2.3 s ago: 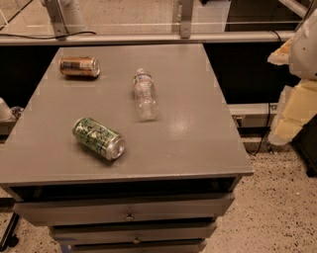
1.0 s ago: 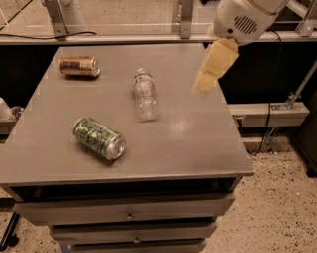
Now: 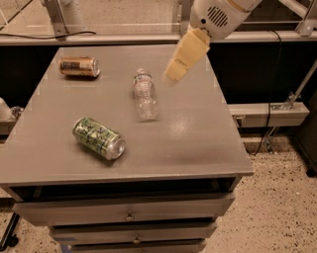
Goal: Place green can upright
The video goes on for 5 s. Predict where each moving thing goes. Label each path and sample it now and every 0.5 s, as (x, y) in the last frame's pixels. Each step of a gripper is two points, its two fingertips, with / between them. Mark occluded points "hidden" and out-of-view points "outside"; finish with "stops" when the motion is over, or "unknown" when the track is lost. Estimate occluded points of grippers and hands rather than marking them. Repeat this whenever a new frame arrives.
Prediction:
green can: (99, 139) (99, 139) (99, 139) (99, 139) (99, 139) (99, 139) (99, 139) (99, 137) (98, 131) (99, 120) (111, 104)
robot gripper: (168, 82)/(186, 27) (129, 82)/(160, 33) (90, 84)/(126, 41) (56, 105)/(96, 55) (43, 128)/(83, 74) (48, 146)/(83, 91) (65, 152)/(96, 100) (73, 149)/(97, 111) (80, 138)/(94, 117) (80, 127)/(93, 105) (92, 109)/(105, 87)

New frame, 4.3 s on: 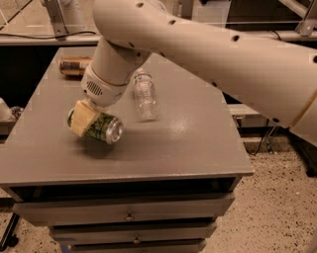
green can: (95, 126) (107, 110) (119, 103) (130, 101) (140, 99) (144, 86) (147, 74) (167, 60) (180, 65) (192, 72) (202, 76)
robot gripper: (76, 132)/(90, 110) (88, 115)/(101, 93) (99, 107)/(113, 85) (110, 103)/(124, 82) (121, 99)/(135, 78) (126, 87)/(139, 66) (132, 75)/(144, 53) (153, 62)/(165, 41) (168, 67)/(178, 46) (180, 74)/(190, 54) (192, 78)/(202, 59)

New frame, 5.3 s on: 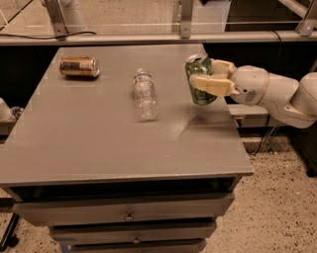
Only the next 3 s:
green can: (201, 80) (199, 86) (201, 94) (204, 96) stops
robot gripper: (192, 81)/(202, 62) (191, 87)/(202, 69) (194, 97)/(206, 77) (196, 100)/(209, 80) (197, 100)/(210, 81) (202, 112)/(212, 77) (214, 121)/(227, 70)

